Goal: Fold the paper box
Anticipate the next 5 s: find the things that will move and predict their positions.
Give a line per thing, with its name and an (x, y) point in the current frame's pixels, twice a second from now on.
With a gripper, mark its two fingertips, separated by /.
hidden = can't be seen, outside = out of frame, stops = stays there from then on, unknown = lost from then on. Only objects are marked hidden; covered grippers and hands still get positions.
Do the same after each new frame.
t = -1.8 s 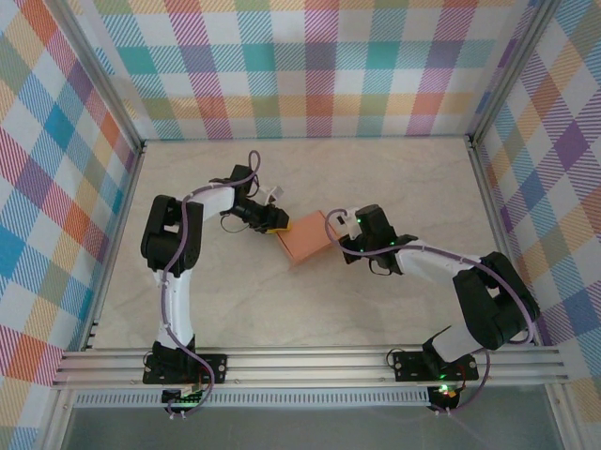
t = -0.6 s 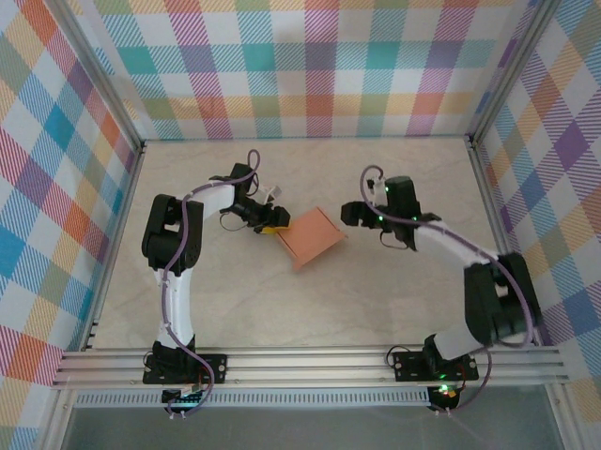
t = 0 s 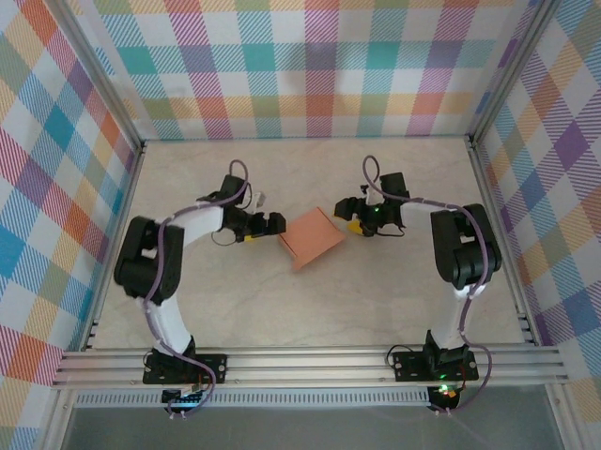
salmon paper box: (311, 238) (311, 238) (311, 238) (309, 242) (309, 245) (307, 244) (312, 240) (329, 219) (336, 212) stops
robot's left gripper: (259, 236)/(284, 230) (272, 241)/(285, 233) (278, 240)/(285, 235) (276, 245)/(280, 241) (274, 247)/(278, 243) (273, 247)/(278, 243) (243, 230)/(271, 221) (261, 202)/(289, 226) (300, 221)/(306, 247) (313, 211)/(318, 229) (313, 216)/(315, 225)
robot's right gripper: (333, 215)/(347, 226) (329, 216)/(341, 228) (329, 216)/(340, 228) (327, 216)/(337, 228) (317, 225)/(328, 237) (319, 230)/(325, 237) (328, 224)/(332, 231) (352, 206)/(354, 214) (357, 203)/(358, 212) stops

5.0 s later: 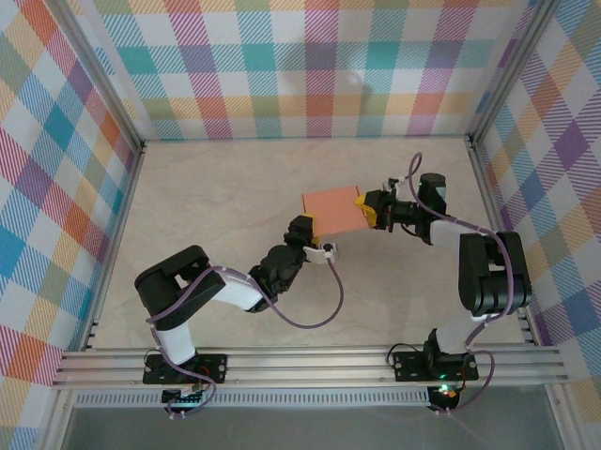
salmon paper box: (335, 212) (332, 216) (317, 239) (318, 257) stops
robot's left gripper: (313, 216)/(315, 225) (308, 219)/(312, 231) (292, 244)/(297, 256) (294, 258)/(298, 269) (295, 259)/(298, 270) (295, 257)/(299, 269) (296, 257)/(300, 268) (296, 257)/(300, 268) (295, 256)/(300, 267) (291, 253)/(299, 269) (285, 237)/(301, 265)
robot's right gripper: (356, 203)/(357, 212) (357, 199)/(360, 214) (352, 214)/(369, 211) (339, 234)/(349, 227) (345, 241)/(348, 239) (347, 241)/(347, 241) (347, 244)/(347, 244) stops

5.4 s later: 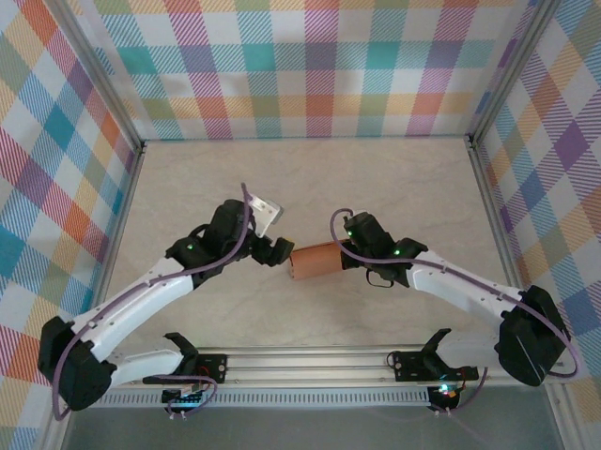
robot's left gripper: (264, 224)/(290, 242) (273, 245)/(289, 254) (278, 249)/(284, 253) (282, 250)/(289, 253) (283, 252)/(288, 254) (286, 253)/(286, 253) (286, 249)/(286, 249) (289, 244)/(289, 244) (288, 246)/(288, 246) stops

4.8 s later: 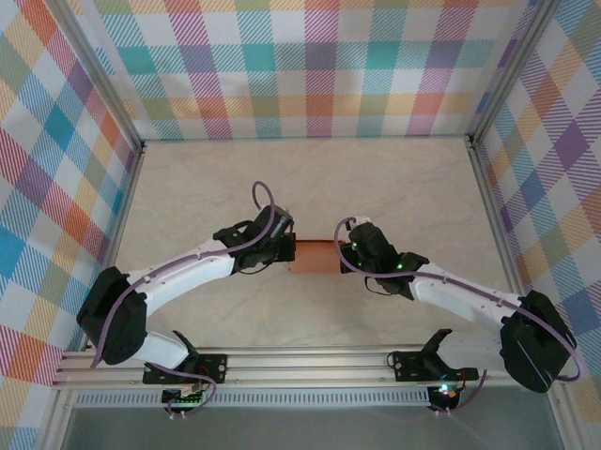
robot's left gripper: (289, 247)/(289, 247) (284, 251)/(284, 251) (284, 251)/(284, 251) (284, 251)/(284, 251) (284, 249)/(284, 249) (282, 250)/(285, 250) (268, 256)/(284, 261) (266, 243)/(294, 246) (275, 251)/(289, 249) stops
robot's right gripper: (344, 249)/(344, 249) (341, 250)/(341, 250) (340, 251)/(341, 251) (338, 254)/(351, 250) (324, 230)/(345, 225) (325, 243)/(342, 241) (326, 245)/(342, 243) (325, 245)/(342, 243) (325, 246)/(342, 244) (325, 242)/(343, 243) (333, 245)/(349, 250)

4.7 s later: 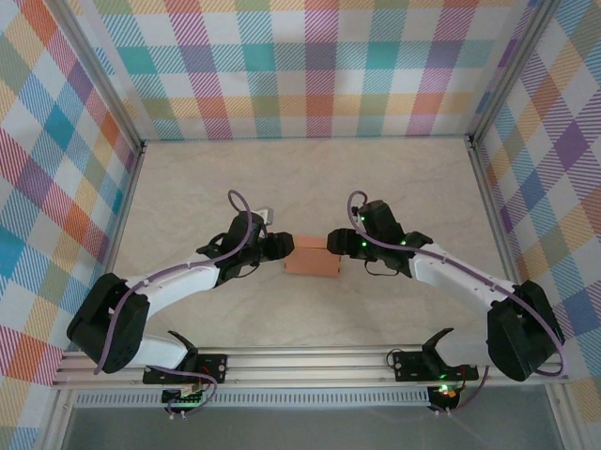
salmon paper box: (313, 256) (313, 257) (313, 259) (313, 258) (315, 259) (316, 258) (317, 257) (318, 256) (324, 231) (332, 199) (337, 196)
robot's left gripper: (279, 245)/(290, 243) (278, 251)/(288, 249) (278, 250)/(289, 248) (283, 249)/(287, 248) (271, 248)/(293, 246) (260, 228)/(289, 222) (246, 227)/(276, 222) (246, 230)/(276, 227) (246, 230)/(276, 227) (235, 239)/(266, 237) (226, 237)/(258, 234)
robot's right gripper: (329, 243)/(347, 245) (334, 244)/(348, 249) (340, 249)/(342, 249) (339, 248)/(346, 251) (329, 236)/(356, 228) (329, 248)/(348, 228) (324, 258)/(335, 239) (328, 259)/(333, 249) (334, 251)/(340, 240) (337, 204)/(344, 194) (331, 207)/(346, 187)

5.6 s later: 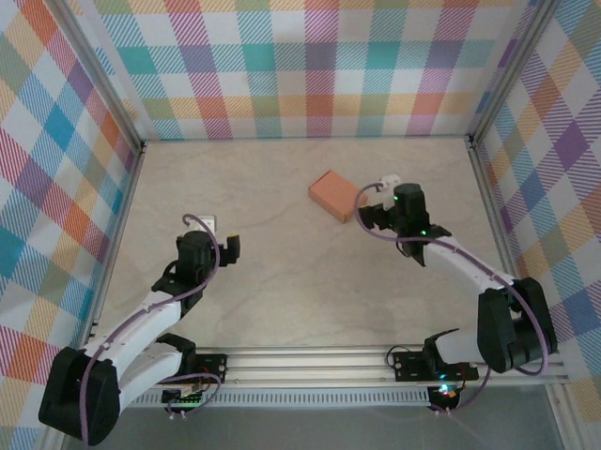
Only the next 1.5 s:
robot's left gripper: (195, 236)/(230, 236) (185, 232)/(217, 229) (194, 227)/(224, 225) (194, 226)/(224, 224)
robot's right gripper: (364, 207)/(396, 196) (399, 215)/(431, 215) (396, 219)/(427, 218) (396, 218)/(427, 218)

